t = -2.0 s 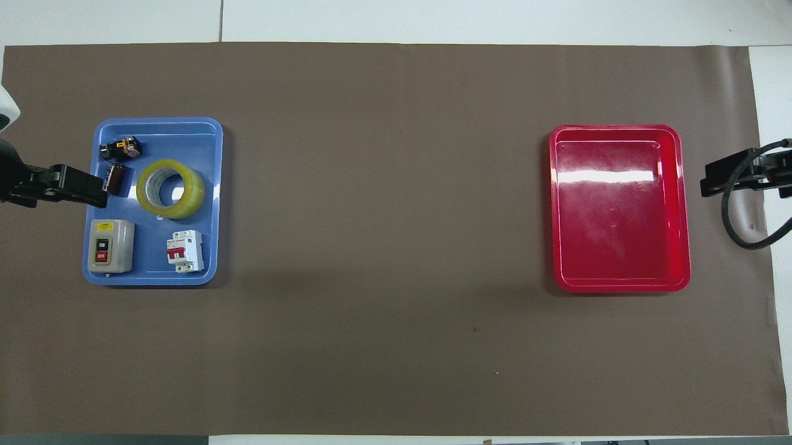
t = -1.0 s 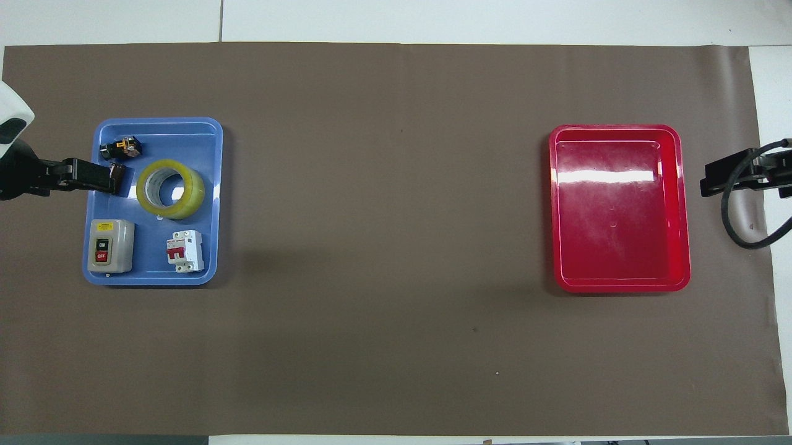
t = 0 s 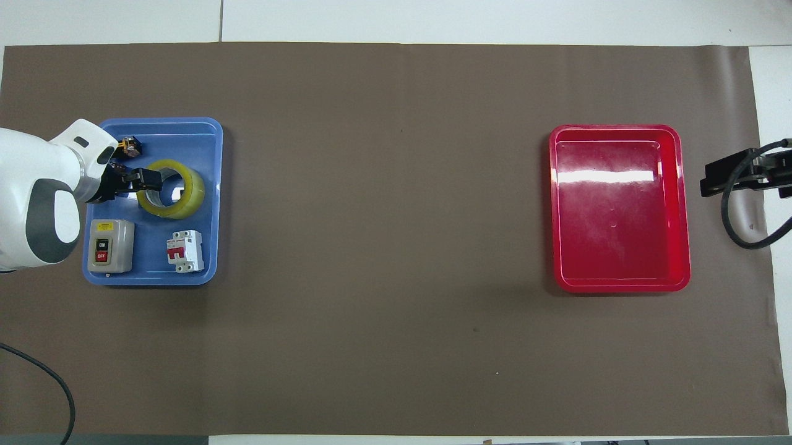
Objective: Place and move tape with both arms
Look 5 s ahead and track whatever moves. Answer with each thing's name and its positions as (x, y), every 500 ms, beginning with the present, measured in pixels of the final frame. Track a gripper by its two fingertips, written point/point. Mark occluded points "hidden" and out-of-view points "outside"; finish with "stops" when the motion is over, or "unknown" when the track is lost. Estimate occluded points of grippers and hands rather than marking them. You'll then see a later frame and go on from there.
yellow tape roll: (170, 189) (184, 183) (229, 164) (345, 185) (413, 207) stops
robot's left gripper: (154, 183)/(110, 192) (153, 192)/(136, 196) (169, 171)/(158, 174) (351, 193)/(341, 198) (392, 211)/(384, 215) (398, 208)/(378, 219) (343, 172)/(299, 198) (149, 180)/(89, 195) (109, 211)/(45, 220) (113, 213)/(48, 221) (104, 213)/(39, 222)
robot's right gripper: (782, 189)/(708, 188) (782, 189)/(708, 188) (782, 189)/(708, 188) (782, 189)/(708, 188) (782, 189)/(708, 188) (782, 189)/(708, 188) (769, 194)/(696, 194) (633, 189)/(570, 200) (480, 195)/(429, 201) (449, 196)/(407, 206) (446, 202)/(416, 211)

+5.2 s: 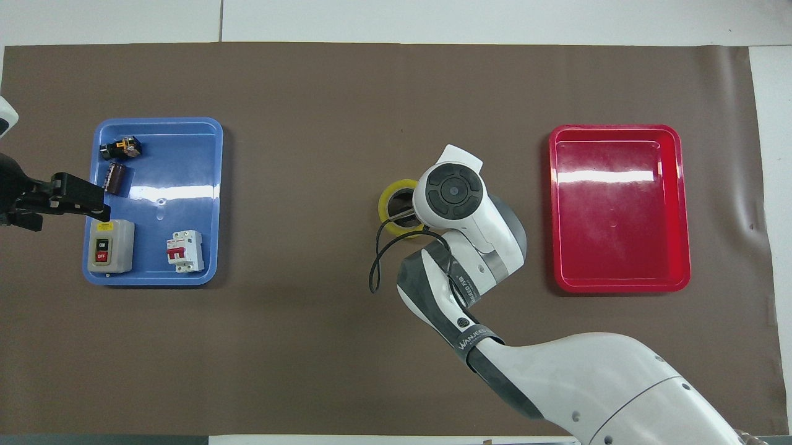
yellow tape roll: (407, 208) (459, 209) (573, 194) (621, 213) (620, 222) stops
robot's left gripper: (102, 213)/(37, 222) (108, 213)/(42, 221) (98, 206)/(30, 214) (93, 204)/(24, 212) stops
robot's right gripper: (441, 204)/(422, 210) (469, 200)/(459, 203) (614, 181)/(603, 186) (646, 205)/(636, 209) (642, 210)/(632, 215) (656, 206)/(633, 215) (716, 168)/(657, 180) outside/(719, 188) stops

